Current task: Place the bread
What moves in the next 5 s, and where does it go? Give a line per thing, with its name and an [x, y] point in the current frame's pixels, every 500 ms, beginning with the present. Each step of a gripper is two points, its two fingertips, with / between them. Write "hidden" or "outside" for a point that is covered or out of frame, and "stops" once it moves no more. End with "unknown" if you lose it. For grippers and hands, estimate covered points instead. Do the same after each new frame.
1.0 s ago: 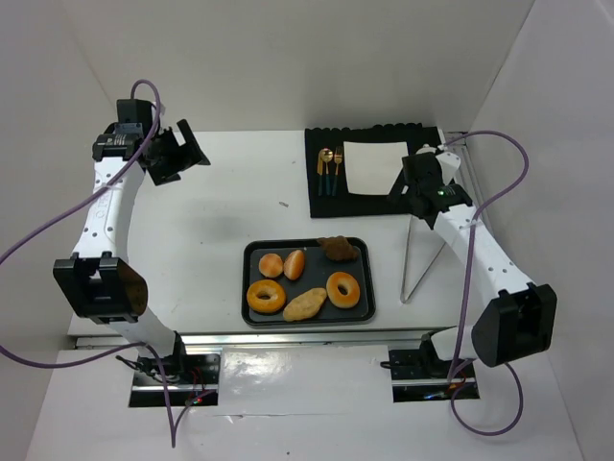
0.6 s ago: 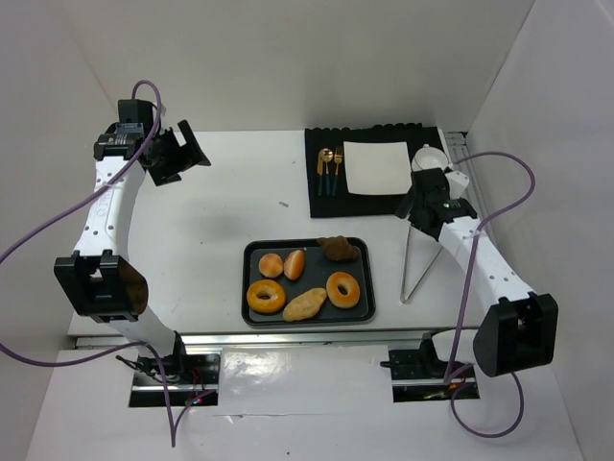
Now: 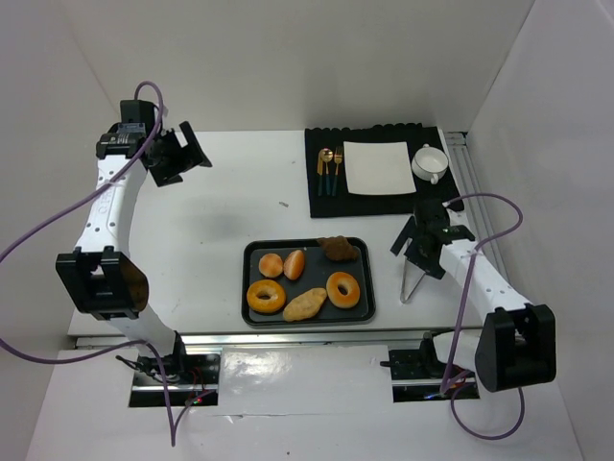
metal tongs: [422, 254] [422, 254] [418, 252] [370, 219] [332, 246] [323, 256] [320, 258] [328, 247] [368, 178] [386, 172] [384, 159]
oval bread roll: [295, 264] [295, 264] [295, 264] [295, 264] [295, 264] [295, 264] [294, 265] [300, 248] [348, 160] [377, 158] [378, 158]
robot's left gripper: [182, 178]/[210, 163] [184, 180]/[211, 165] [185, 181]/[212, 166] [185, 180]/[212, 165] [181, 181]/[209, 167] [182, 185]/[210, 171] [182, 189]/[210, 175] stops
robot's right gripper: [399, 255]/[427, 272] [403, 265]/[431, 280] [413, 259]/[418, 262] [377, 222]/[382, 223] [326, 255]/[338, 253] [318, 262]/[336, 262] [315, 264]/[333, 265] [328, 258]/[331, 258] [365, 181]/[369, 183] [381, 176]/[386, 178] [380, 164]/[394, 169]

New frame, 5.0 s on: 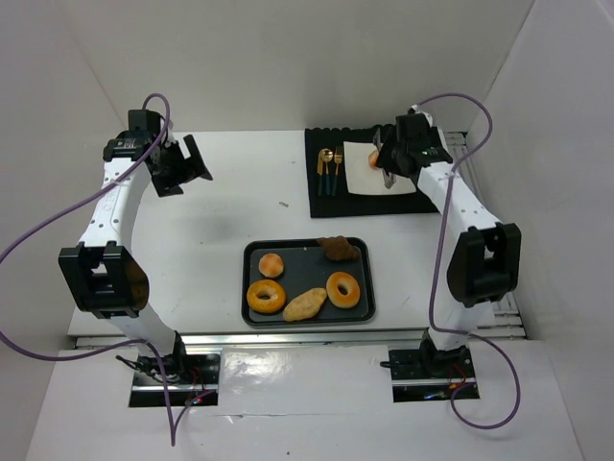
metal tongs: [384, 158] [321, 219] [300, 265] [294, 271] [301, 227] [364, 189] [375, 177] [385, 174] [430, 220] [435, 236] [436, 246]
round bread bun: [271, 265] [271, 265] [271, 265] [271, 265] [276, 225] [350, 183] [366, 170] [370, 175] stops
robot's left gripper: [183, 191]/[210, 177] [182, 192]/[210, 178] [182, 192]/[210, 178] [182, 194]/[210, 179] [182, 194]/[210, 180] [184, 194]/[211, 180] [184, 189]/[211, 175] [182, 184]/[209, 170] [178, 178]/[206, 163] [178, 184]/[205, 170] [178, 202]/[206, 187]
robot's right gripper: [379, 162]/[393, 167] [316, 223]/[329, 220] [300, 272]/[316, 264] [294, 276]/[311, 267] [298, 238]/[307, 233] [374, 183]/[384, 185] [370, 180]/[384, 184] [380, 176]/[397, 181] [420, 234]/[438, 242] [413, 228]/[441, 243] [413, 207]/[440, 223]

